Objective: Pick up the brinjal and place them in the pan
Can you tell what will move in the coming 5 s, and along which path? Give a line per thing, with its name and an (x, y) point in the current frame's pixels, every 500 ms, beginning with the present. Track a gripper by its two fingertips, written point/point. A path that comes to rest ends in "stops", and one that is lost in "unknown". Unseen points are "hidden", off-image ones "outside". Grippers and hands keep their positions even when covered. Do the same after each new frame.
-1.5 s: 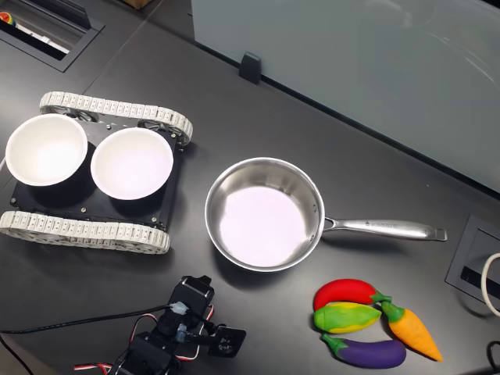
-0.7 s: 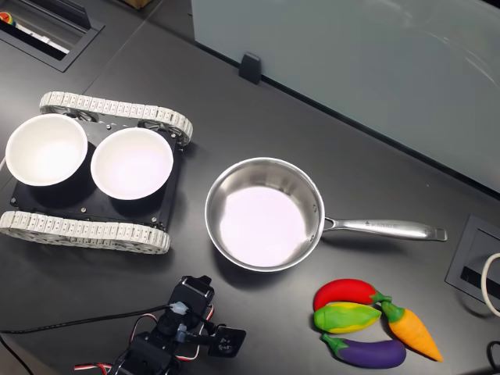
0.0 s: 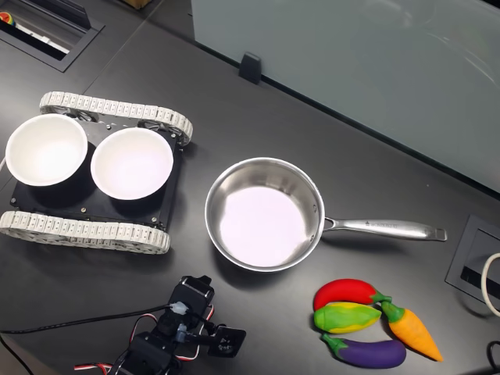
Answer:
robot's right gripper: (208, 278)/(207, 280) (208, 278)/(207, 280) (208, 278)/(207, 280) (205, 277)/(205, 278) (204, 278)/(204, 279) (210, 276)/(209, 278) (217, 278)/(216, 279) (245, 288)/(244, 289) (277, 314)/(276, 315) (301, 343)/(300, 343) (329, 359)/(321, 360)

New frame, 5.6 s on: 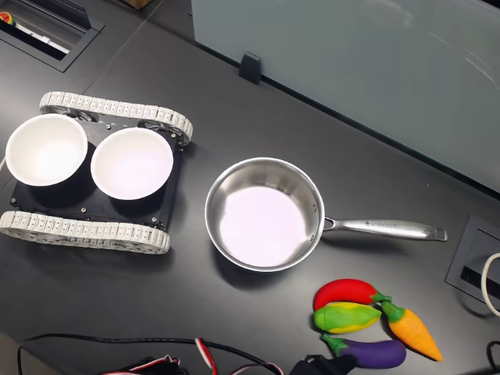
robot's right gripper: outside outside outside outside (393, 373)/outside (388, 357)/(338, 365) (379, 357)/(332, 365) (376, 354)/(337, 362) (365, 356)/(341, 362) (349, 359)/(341, 361) (346, 358)/(338, 359)

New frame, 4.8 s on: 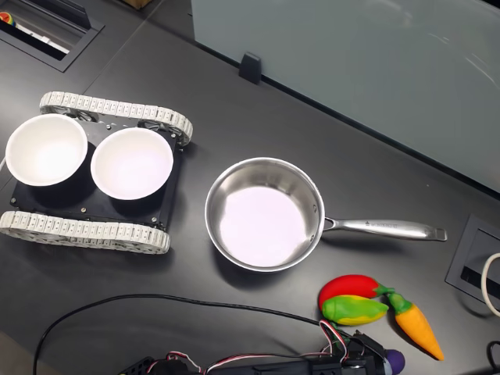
purple toy eggplant: (370, 353) (376, 358) (383, 363) (406, 352) (412, 331) (402, 306) (372, 260) (337, 231) (299, 206) (273, 196) (271, 196)
robot's right gripper: (347, 357)/(339, 360) (349, 359)/(342, 360) (375, 363)/(367, 363) (406, 344)/(397, 345) (413, 325)/(405, 326) (408, 304)/(399, 305) (371, 249)/(365, 252) (329, 222)/(325, 225) (296, 200)/(292, 204) (269, 190)/(266, 194) (267, 190)/(264, 195)

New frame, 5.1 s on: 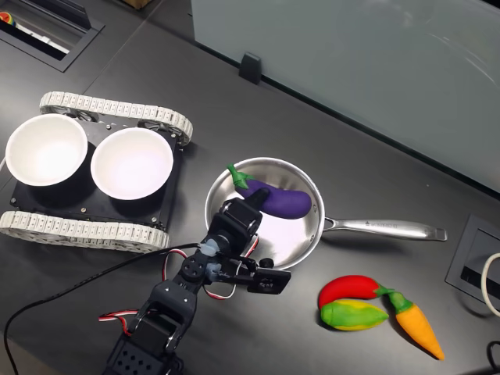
purple toy eggplant: (271, 196) (270, 202) (269, 208) (266, 206) (264, 204) (275, 216) (278, 219) stops
robot's right gripper: (267, 192)/(264, 196) (266, 199)/(263, 203) (264, 206)/(261, 211) (264, 201)/(254, 216) (268, 185)/(248, 220) (271, 177)/(244, 222) (267, 179)/(245, 218) (249, 213)/(247, 217) (239, 226)/(239, 226) (225, 236)/(225, 237) (213, 251)/(212, 252)

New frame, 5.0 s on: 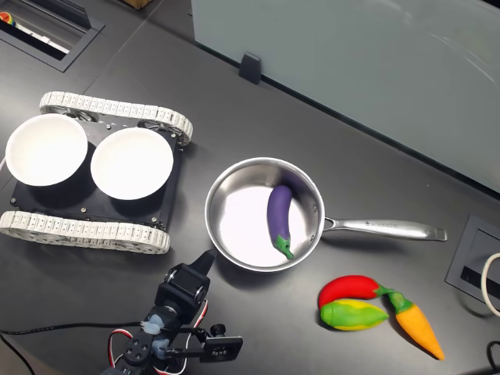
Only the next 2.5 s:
robot's right gripper: (213, 251)/(212, 252) (214, 263)/(214, 264) (211, 274)/(211, 275) stops

